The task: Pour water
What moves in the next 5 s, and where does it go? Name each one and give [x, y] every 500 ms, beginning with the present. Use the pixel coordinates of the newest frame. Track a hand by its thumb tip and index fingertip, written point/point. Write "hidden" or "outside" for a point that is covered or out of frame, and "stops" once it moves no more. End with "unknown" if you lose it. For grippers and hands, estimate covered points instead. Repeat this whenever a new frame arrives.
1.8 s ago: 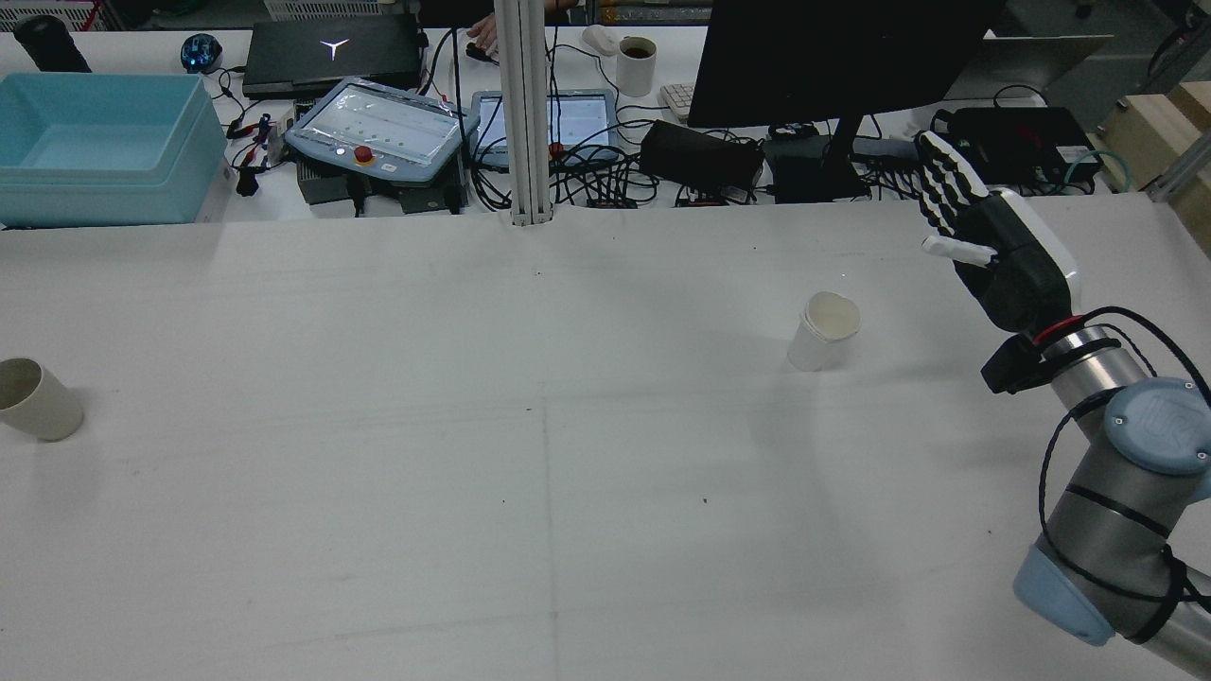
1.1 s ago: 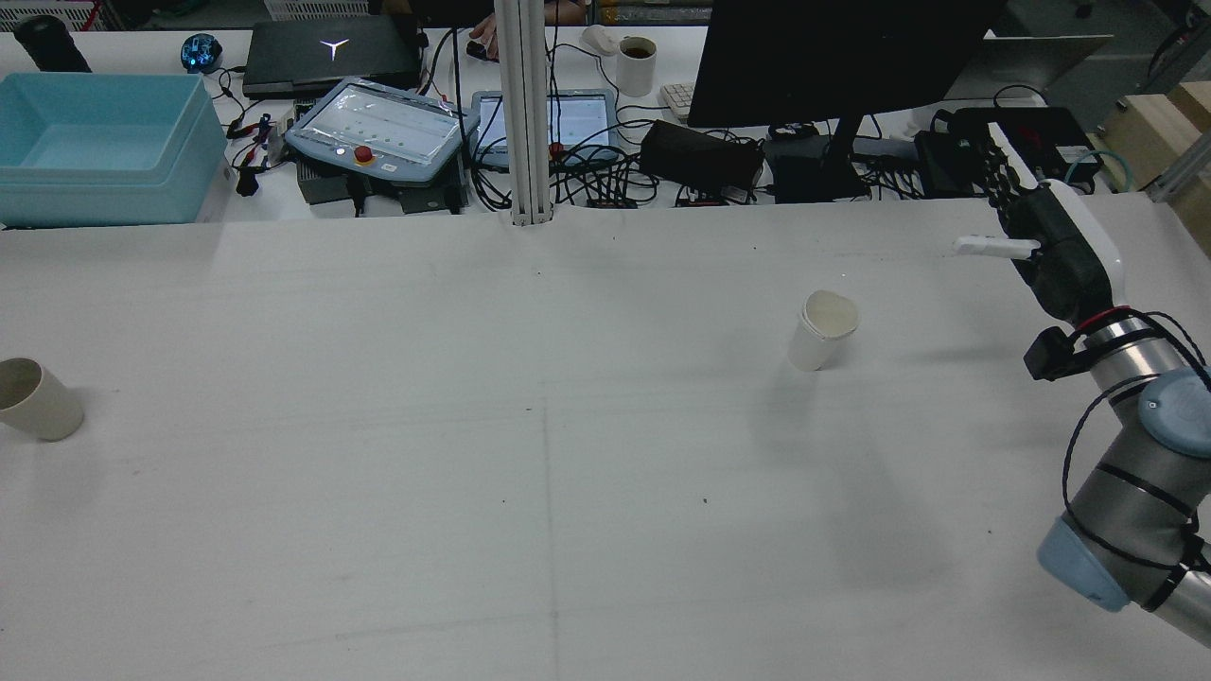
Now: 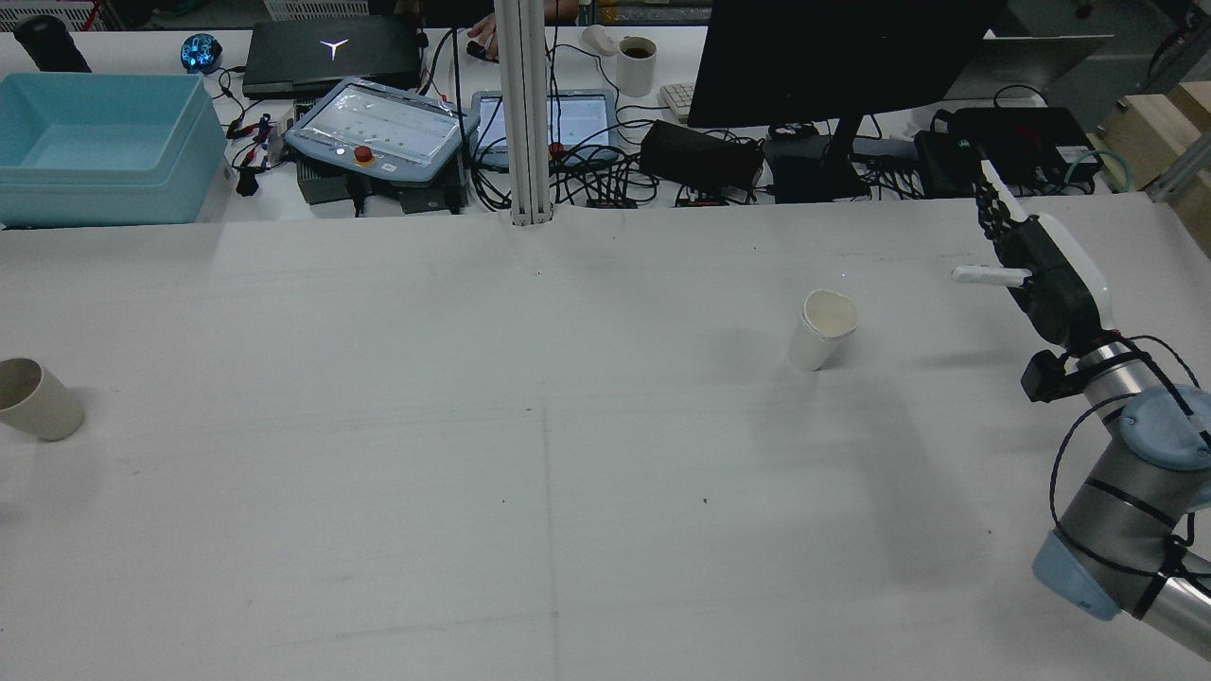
beige cup: [34, 399] [34, 399] [34, 399] [34, 399] [32, 400] [23, 405] [24, 398] [20, 393] [11, 393] [4, 397] [2, 399]
left robot hand: outside outside [0, 460]/[15, 310] [6, 460]/[24, 310] [20, 457]/[39, 315] [50, 441]/[68, 333] [46, 447]/[64, 351] [42, 442]/[57, 357] [32, 439]/[46, 356] [23, 437]/[33, 359] [21, 437]/[30, 359]
right robot hand: [954, 272]/[984, 161] [954, 277]/[980, 168] [953, 282]/[976, 174] [950, 283]/[972, 175] [948, 284]/[970, 176] [946, 287]/[967, 180] [945, 288]/[964, 180] [939, 291]/[958, 186] [922, 301]/[941, 202] [877, 328]/[895, 230] [816, 351]/[841, 245]

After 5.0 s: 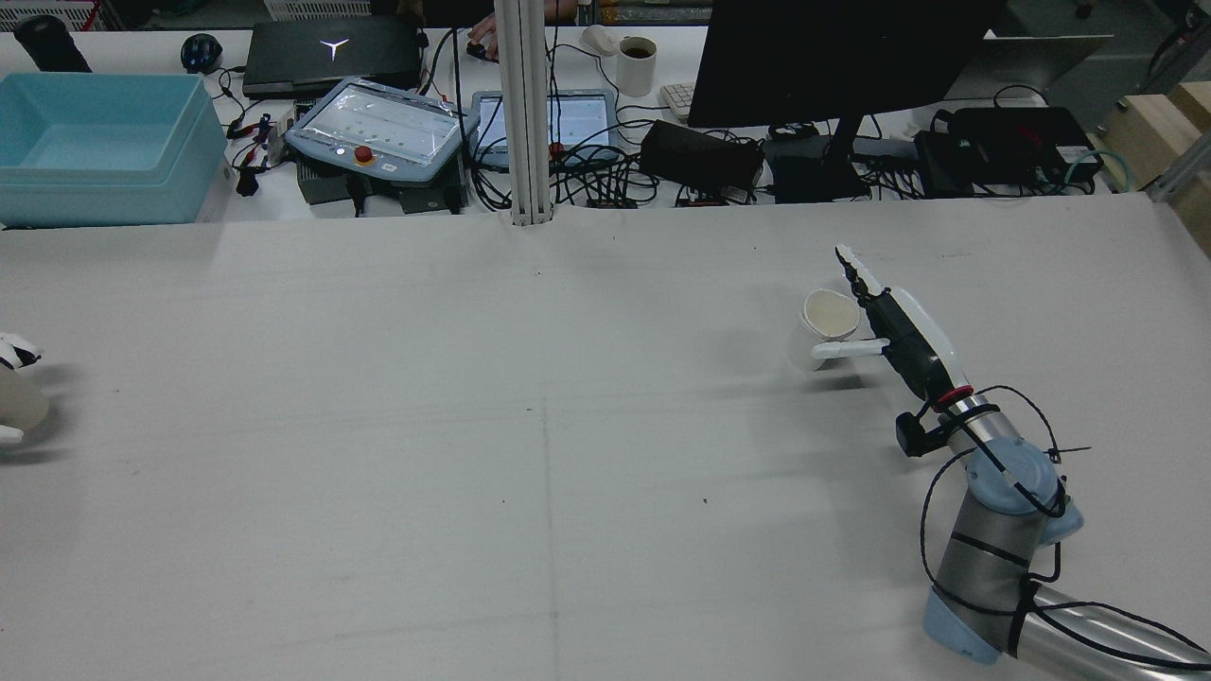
beige cup: [2, 399] [2, 399] [2, 399] [2, 399] [2, 399] [2, 399] [2, 399] [28, 369] [122, 327] [274, 355] [426, 383]
white paper cup: [823, 331] [819, 329] [815, 329] [809, 329] [803, 334] [801, 336] [801, 336] [812, 291] [816, 253] [787, 233] [758, 214]
left robot hand: [21, 437]/[30, 359] [21, 439]/[30, 361] [22, 438]/[32, 361] [23, 437]/[32, 361] [23, 437]/[32, 361] [23, 436]/[33, 360] [23, 435]/[35, 359] [55, 411]/[69, 332] [156, 372]/[173, 293] [300, 405]/[321, 324] [444, 438]/[470, 355]
right robot hand: [814, 352]/[838, 246] [794, 354]/[824, 250] [789, 366]/[811, 265] [779, 372]/[796, 274] [771, 364]/[786, 297] [767, 358]/[785, 299] [765, 351]/[785, 298] [780, 308]/[788, 255] [782, 275]/[789, 217] [752, 259]/[759, 195] [721, 244]/[728, 172]

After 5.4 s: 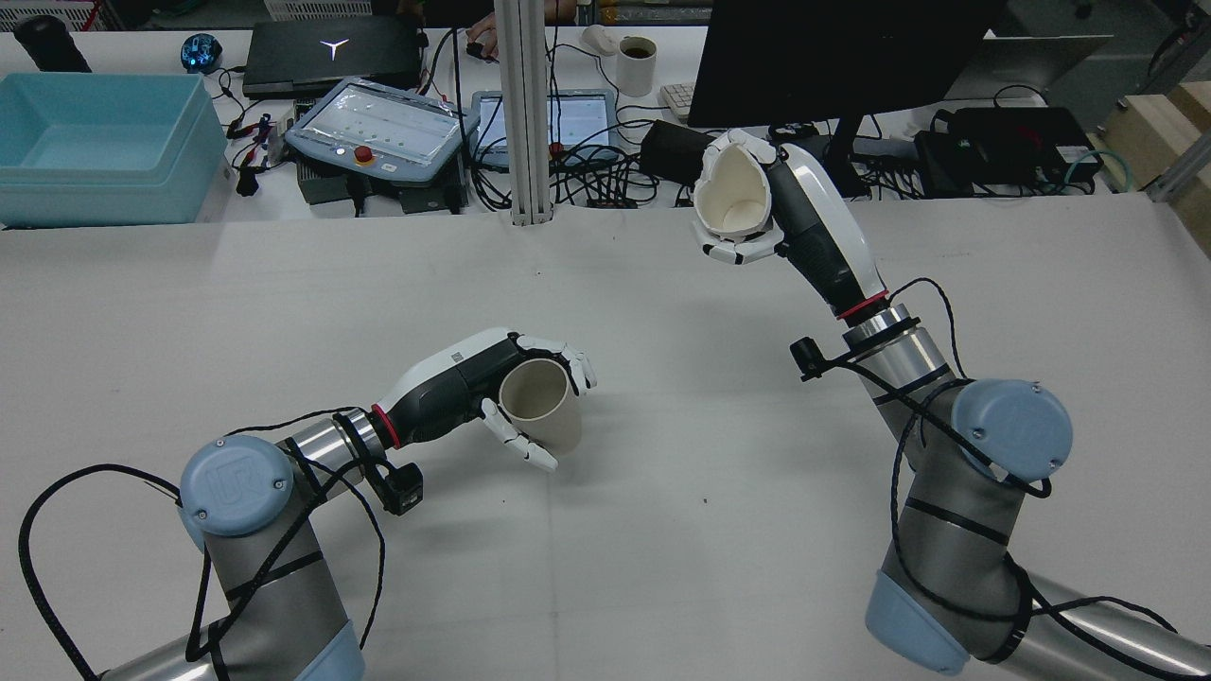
beige cup: [541, 405] [565, 405] [576, 406] [596, 408] [514, 388] [421, 365] [327, 342] [208, 361] [94, 389] [71, 397] [48, 406]
white paper cup: [736, 199] [709, 241] [736, 240] [738, 247] [765, 243] [794, 237] [824, 232] [863, 247] [901, 265] [904, 271] [907, 276]
left robot hand: [554, 463]/[583, 378] [577, 463]/[608, 380] [587, 463]/[618, 380] [609, 467]/[639, 382] [530, 444]/[558, 361] [438, 418]/[464, 337] [347, 392]/[370, 313] [232, 407]/[253, 330] [123, 432]/[139, 357] [101, 437]/[115, 365] [80, 441]/[90, 374]
right robot hand: [698, 233]/[704, 155] [686, 298]/[674, 179] [721, 299]/[697, 176] [730, 307]/[695, 182] [750, 294]/[724, 188] [773, 278]/[757, 193] [795, 263]/[789, 198] [832, 269]/[836, 213] [869, 280]/[880, 229] [872, 285]/[882, 235] [875, 290]/[885, 241]

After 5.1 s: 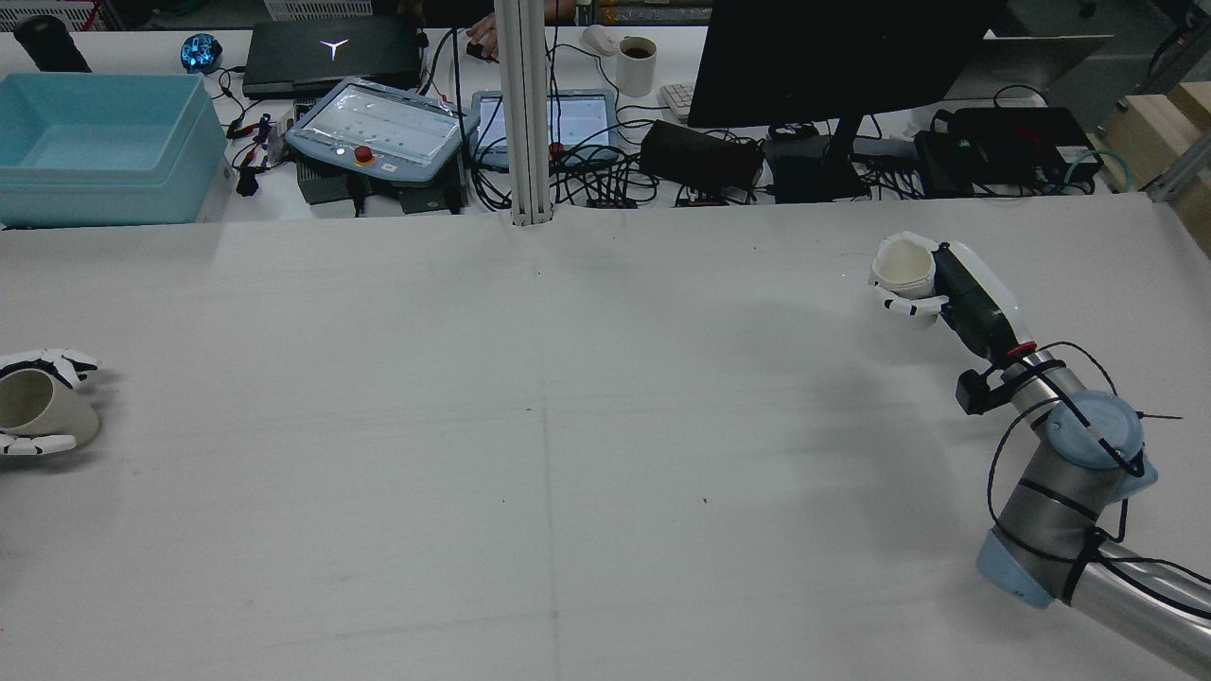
white paper cup: [908, 278] [908, 278] [911, 278] [914, 275] [918, 271] [923, 274] [920, 284] [932, 304] [940, 298] [942, 299] [904, 334]
left robot hand: [74, 443]/[83, 376] [76, 422]/[102, 333] [78, 426]/[98, 332] [64, 434]/[76, 322] [50, 442]/[54, 311] [38, 457]/[34, 308] [11, 460]/[7, 309] [0, 469]/[0, 318] outside outside outside
right robot hand: [876, 291]/[885, 242] [876, 291]/[886, 242] [878, 291]/[888, 242] [882, 287]/[891, 239] [886, 283]/[894, 236] [891, 285]/[899, 238] [886, 292]/[895, 248] [897, 313]/[907, 270] [906, 305]/[917, 261] [913, 303]/[926, 252] [908, 346]/[928, 240]

